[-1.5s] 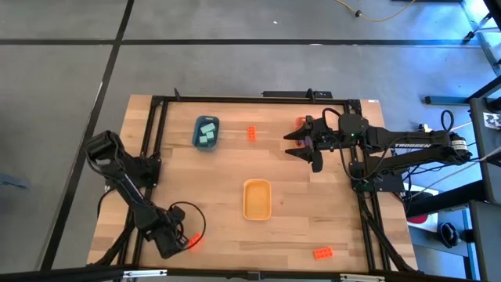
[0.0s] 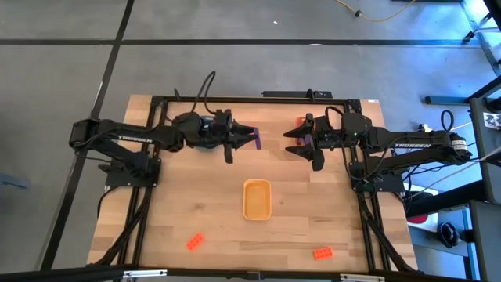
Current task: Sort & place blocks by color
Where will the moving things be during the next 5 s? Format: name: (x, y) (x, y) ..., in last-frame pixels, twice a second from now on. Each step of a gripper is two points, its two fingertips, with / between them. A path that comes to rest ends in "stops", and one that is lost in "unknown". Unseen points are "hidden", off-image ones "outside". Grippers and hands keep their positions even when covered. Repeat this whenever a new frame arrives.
purple block: (258, 139) (257, 140) (257, 141) (258, 142) (259, 141) (270, 140) (291, 135) (299, 132) (299, 132) (301, 136) hidden
robot's left gripper: (257, 131)/(257, 135) (257, 134)/(257, 138) (257, 133)/(257, 137) (258, 135)/(258, 139) (260, 134)/(260, 138) (251, 124)/(251, 134) (231, 123)/(232, 133) stops
robot's right gripper: (286, 148)/(284, 135) (263, 152)/(265, 140) (255, 152)/(255, 140) (254, 148)/(255, 136) (254, 147)/(254, 141) (264, 145)/(264, 140) (292, 137)/(292, 131) (292, 137)/(292, 131) (292, 123)/(294, 119) (305, 134)/(309, 132) (303, 136)/(308, 135)

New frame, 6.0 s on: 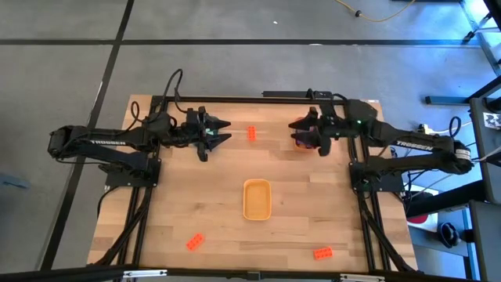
robot's left gripper: (231, 124)/(231, 134) (231, 124)/(231, 134) (231, 124)/(231, 134) (231, 124)/(231, 134) (221, 178)/(220, 187) (198, 236)/(203, 246) (195, 242)/(202, 251) (193, 235)/(201, 244) (191, 235)/(198, 244) (191, 236)/(198, 246) (196, 227)/(199, 233)

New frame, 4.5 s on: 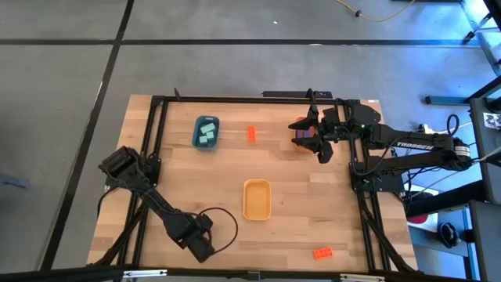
orange brick: hidden hidden (215, 146) (236, 138) (239, 141) (239, 141) (252, 159) (261, 186) (261, 191) (259, 189) (257, 187)
robot's left gripper: (191, 236)/(198, 246) (196, 227)/(199, 233) (216, 147)/(219, 153) (239, 136)/(239, 142) (242, 139)/(242, 145) (242, 139)/(242, 145) (253, 157)/(253, 164) (263, 194)/(261, 200) (258, 193)/(256, 200) (258, 189)/(256, 197) (257, 185)/(256, 193)
robot's right gripper: (292, 139)/(289, 127) (292, 139)/(289, 127) (292, 139)/(289, 127) (285, 142)/(282, 130) (285, 141)/(282, 130) (285, 141)/(282, 130) (285, 141)/(282, 130) (285, 142)/(282, 130) (285, 142)/(282, 130) (287, 147)/(284, 137) (302, 160)/(301, 151)

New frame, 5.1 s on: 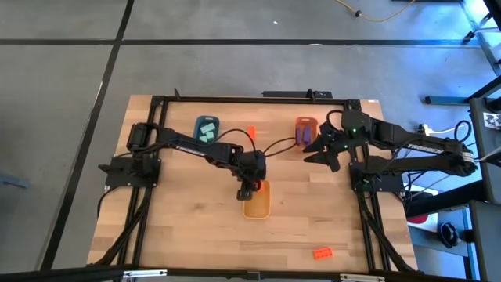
orange brick: (251, 133) (251, 133) (251, 133) hidden hidden hidden hidden hidden hidden (276, 147) (286, 143)
robot's left gripper: (258, 183)/(257, 191) (257, 173)/(256, 183) (242, 122)/(242, 133) (221, 117)/(220, 128) (220, 115)/(219, 126) (220, 117)/(219, 129) (221, 119)/(219, 130) (221, 119)/(219, 130) (220, 114)/(219, 126) (220, 114)/(219, 124) (228, 136)/(227, 148)
robot's right gripper: (304, 160)/(303, 152) (303, 156)/(302, 147) (297, 143)/(296, 134) (287, 136)/(288, 131) (258, 133)/(268, 131) (247, 129)/(258, 129) (245, 137)/(256, 136) (254, 140)/(261, 139) (285, 152)/(290, 147) (274, 155)/(275, 150) (286, 152)/(286, 146)

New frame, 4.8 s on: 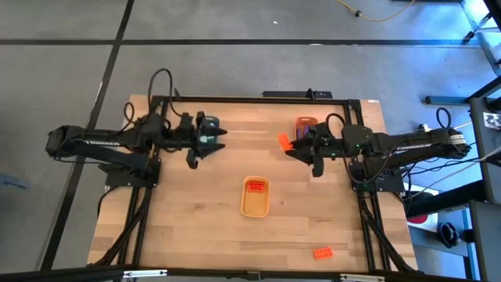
orange brick: (286, 143) (286, 143) (259, 186) (254, 199) (254, 194) (258, 195) stops
robot's right gripper: (285, 152)/(285, 146) (286, 152)/(286, 146) (264, 192)/(265, 186) (257, 205)/(258, 199) (258, 201)/(260, 192) (257, 198)/(257, 183) (287, 178)/(290, 164) (288, 160)/(287, 144) (288, 160)/(287, 144) (288, 160)/(287, 144) (302, 201)/(299, 186)

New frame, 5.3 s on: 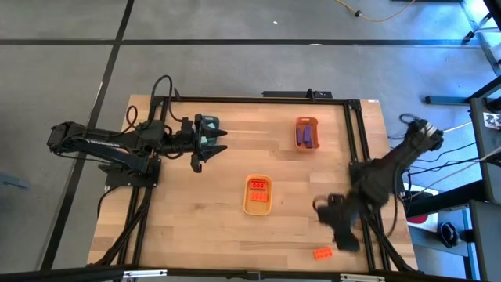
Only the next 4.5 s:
orange brick: (323, 253) hidden hidden hidden hidden (280, 166) (266, 154) (264, 151) (257, 175) (255, 198)
robot's left gripper: (227, 133)/(227, 146) (227, 133)/(227, 146) (227, 131)/(227, 144) (227, 131)/(227, 144) (227, 131)/(227, 144) (228, 137)/(227, 150) (237, 136)/(238, 147) (238, 138)/(238, 150) (237, 133)/(238, 144) (237, 131)/(238, 142)
robot's right gripper: (333, 240)/(330, 223) (327, 263)/(324, 246) (324, 261)/(321, 244) (324, 250)/(322, 242) (315, 220)/(316, 214) (276, 166)/(277, 160) (263, 159)/(263, 152) (262, 154)/(262, 147) (252, 186)/(252, 179) (256, 210)/(255, 203)

